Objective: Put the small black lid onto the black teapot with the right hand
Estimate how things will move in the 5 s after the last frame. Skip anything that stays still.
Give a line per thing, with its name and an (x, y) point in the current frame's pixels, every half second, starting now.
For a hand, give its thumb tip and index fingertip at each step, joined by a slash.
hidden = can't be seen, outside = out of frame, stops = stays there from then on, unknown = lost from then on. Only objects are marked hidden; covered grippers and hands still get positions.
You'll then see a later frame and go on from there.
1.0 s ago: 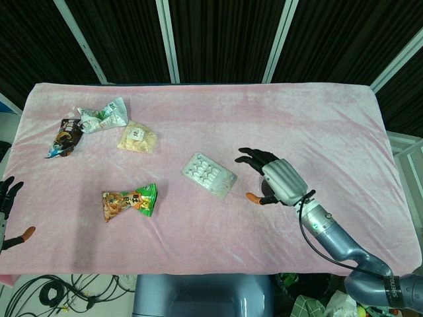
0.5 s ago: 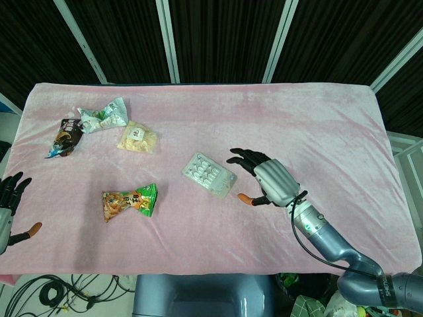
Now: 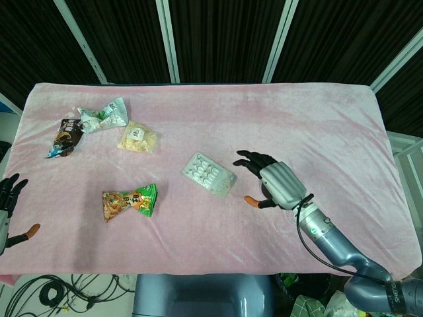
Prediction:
right hand: (245, 197)/(233, 164) (273, 200)/(264, 166) (307, 214)/(306, 193) (307, 215)/(309, 204) (308, 218)/(310, 209) (308, 217)/(312, 211) (308, 216)/(312, 211) (308, 215)/(311, 210) stops

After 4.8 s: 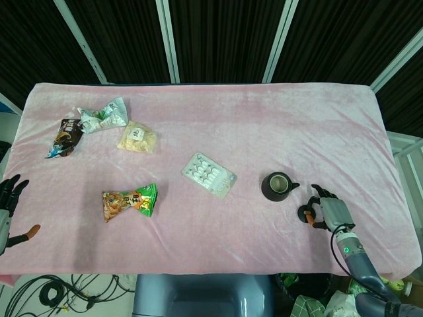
small black lid: (306, 214) (305, 214) (302, 202) (290, 188) (277, 178) (277, 179) (279, 180) (280, 182) (278, 182) stops
right hand: (307, 215)/(309, 209) (306, 215)/(307, 209) (303, 204)/(304, 197) (291, 190)/(292, 183) (277, 179)/(278, 173) (278, 180)/(279, 174) (281, 181)/(281, 176) (282, 183)/(283, 177) (281, 184)/(282, 178) (278, 185)/(279, 180) (277, 187)/(278, 177)

